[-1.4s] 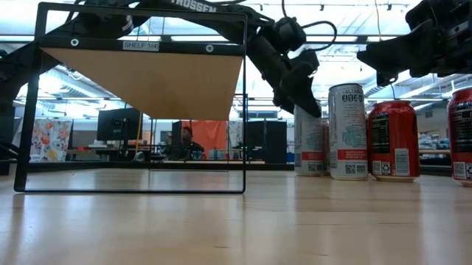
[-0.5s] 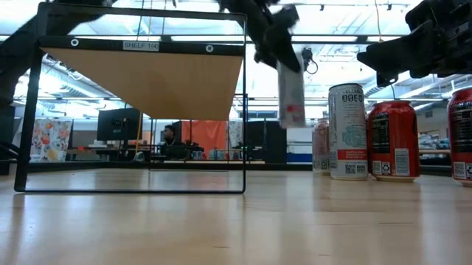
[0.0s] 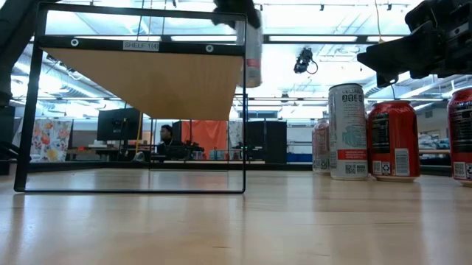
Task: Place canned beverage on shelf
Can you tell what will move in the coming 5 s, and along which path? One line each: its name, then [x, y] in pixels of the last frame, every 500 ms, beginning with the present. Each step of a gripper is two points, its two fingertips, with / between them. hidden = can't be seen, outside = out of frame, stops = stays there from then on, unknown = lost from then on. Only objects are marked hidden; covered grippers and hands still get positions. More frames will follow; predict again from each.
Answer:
slim white Celsius can: [249, 49] [229, 42] [208, 36] [186, 41] [163, 53] [159, 61] [161, 63] [162, 63] stops
robot's left gripper: [248, 37]/[256, 28] [210, 25]/[219, 21] [202, 14]/[212, 10] [180, 35]/[191, 28] [161, 47]/[177, 40] [157, 55]/[175, 51] [160, 56]/[177, 51] [164, 54]/[182, 48] [174, 48]/[191, 44] outside [164, 11]/[155, 9]
robot's right gripper: [364, 53]/[355, 59] [366, 51]/[357, 58] [368, 50]/[358, 57] [367, 46]/[357, 53] [365, 41]/[356, 48] [366, 33]/[357, 38] stops

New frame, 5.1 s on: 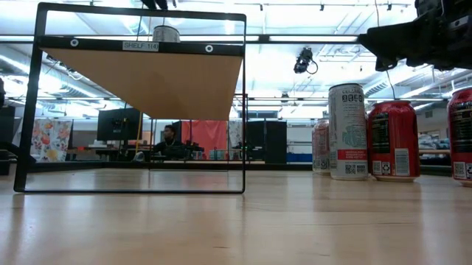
slim white Celsius can: [164, 64] [166, 65] [167, 66] [168, 66] [171, 67] [173, 66] [174, 66] [173, 67] stops
robot's left gripper: [167, 12]/[155, 12] [172, 24]/[155, 29] [169, 33]/[152, 37] [172, 42]/[160, 45] [169, 42]/[167, 44] [175, 40]/[179, 42] [185, 34]/[174, 40] [182, 39]/[175, 43] [184, 38]/[185, 40] [184, 40]/[187, 41] [181, 42]/[189, 42]

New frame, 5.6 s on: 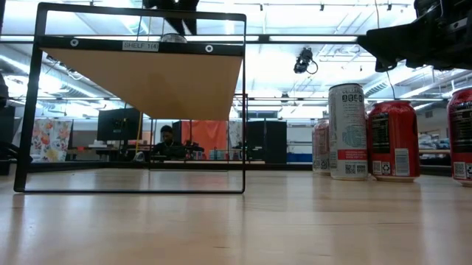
robot's left gripper: [185, 37]/[196, 36] [177, 32]/[183, 29] [184, 33]/[190, 28] [183, 39]/[186, 35] [177, 51]/[180, 47] [175, 49]/[179, 45] [168, 50]/[176, 46] [165, 51]/[174, 46] [186, 27]/[196, 19] [239, 23]/[247, 10] [279, 47]/[290, 40]
robot's right gripper: [363, 37]/[355, 42] [363, 38]/[355, 43] [363, 38]/[355, 43] [363, 39]/[355, 44] [363, 39]/[355, 44] [363, 38]/[355, 43] [363, 38]/[355, 43] [363, 38]/[355, 43] [363, 38]/[355, 43] [350, 60]/[345, 64] [357, 75]/[354, 77]

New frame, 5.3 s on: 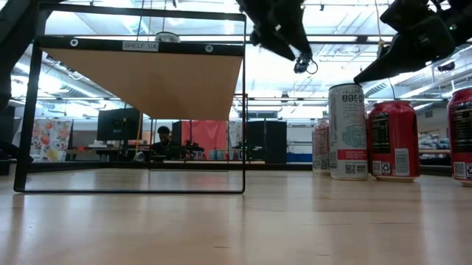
slim white Celsius can: [348, 132] [339, 132] [331, 133] [328, 134] [326, 134] [323, 134] [322, 135] [321, 135] [318, 136] stops
robot's left gripper: [295, 60]/[310, 54] [303, 69]/[320, 64] [312, 72]/[325, 64] [316, 70]/[328, 59] [314, 86]/[328, 82] [316, 86]/[330, 82] [320, 85]/[331, 79] [315, 90]/[325, 83] [314, 87]/[327, 82] [315, 93]/[333, 84] [316, 102]/[333, 96]
robot's right gripper: [358, 80]/[354, 82] [353, 93]/[352, 93] [342, 96]/[344, 94] [341, 100]/[343, 97] [345, 91]/[342, 92] [338, 99]/[342, 95] [338, 94]/[337, 92] [333, 101]/[329, 101] [333, 106]/[334, 103] [343, 94]/[342, 93] [345, 94]/[344, 93]

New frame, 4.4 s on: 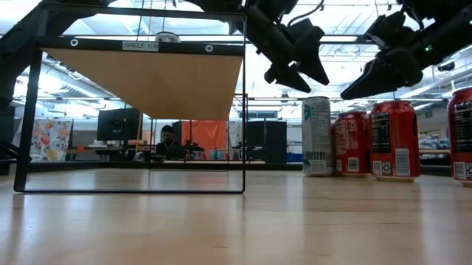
slim white Celsius can: [317, 136] [315, 137] [315, 137] [315, 137] [311, 132] [299, 110] [268, 55] [233, 50] [211, 59] [208, 62] [206, 66]
robot's left gripper: [312, 90]/[329, 82] [316, 102]/[333, 95] [320, 83]/[334, 79] [312, 104]/[327, 97] [314, 109]/[326, 105] [301, 81]/[309, 76] [266, 19]/[272, 9] [238, 20]/[242, 11] [212, 37]/[220, 28] [206, 39]/[218, 31] [212, 44]/[225, 38]
robot's right gripper: [343, 97]/[341, 96] [345, 94]/[344, 93] [345, 94]/[344, 94] [345, 94]/[343, 93] [345, 93]/[343, 93] [345, 94]/[344, 93] [346, 93]/[343, 93] [345, 91]/[342, 92] [343, 89]/[341, 90] stops

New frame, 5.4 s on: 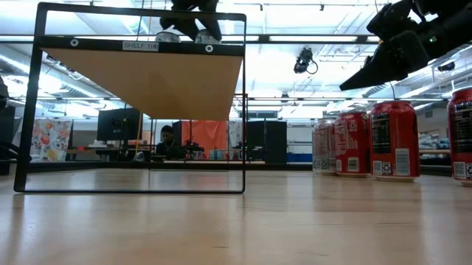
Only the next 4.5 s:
silver Diet Coke can: [325, 147] [325, 147] [325, 147] [325, 147] [325, 147] [325, 147] [326, 147] [327, 146] [315, 122] [308, 113]
robot's left gripper: [206, 46]/[219, 40] [204, 47]/[220, 40] [215, 32]/[229, 25] [247, 16]/[252, 7] outside outside outside stops
robot's right gripper: [343, 87]/[340, 88] [343, 87]/[340, 88] [343, 87]/[340, 88] [344, 80]/[344, 82] [324, 87]/[328, 86] [312, 106]/[325, 104] [316, 131]/[327, 130] [320, 138]/[329, 138] [303, 103]/[310, 107] [299, 85]/[294, 93]

